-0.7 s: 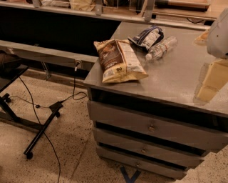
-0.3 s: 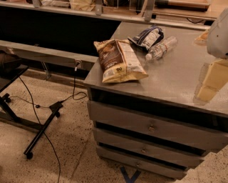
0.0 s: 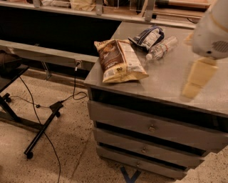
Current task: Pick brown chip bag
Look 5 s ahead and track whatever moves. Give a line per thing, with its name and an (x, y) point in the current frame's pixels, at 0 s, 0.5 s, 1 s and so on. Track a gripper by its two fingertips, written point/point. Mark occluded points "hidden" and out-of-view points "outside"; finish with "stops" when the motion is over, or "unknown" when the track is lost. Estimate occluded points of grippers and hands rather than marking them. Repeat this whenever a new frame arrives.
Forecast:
robot gripper with yellow fingers: (185, 100)/(185, 43) (139, 89)/(149, 39) (116, 81)/(134, 38) (107, 77)/(131, 38) (103, 71)/(133, 41) (100, 66)/(136, 44) (101, 63)/(142, 47) (102, 63)/(145, 50) (101, 66)/(144, 57) (101, 70)/(141, 64) (105, 71)/(134, 65)

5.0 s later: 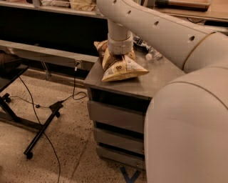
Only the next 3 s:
robot gripper with yellow fingers: (105, 71)/(134, 65) (108, 70)/(131, 65) (110, 69)/(130, 65) stops

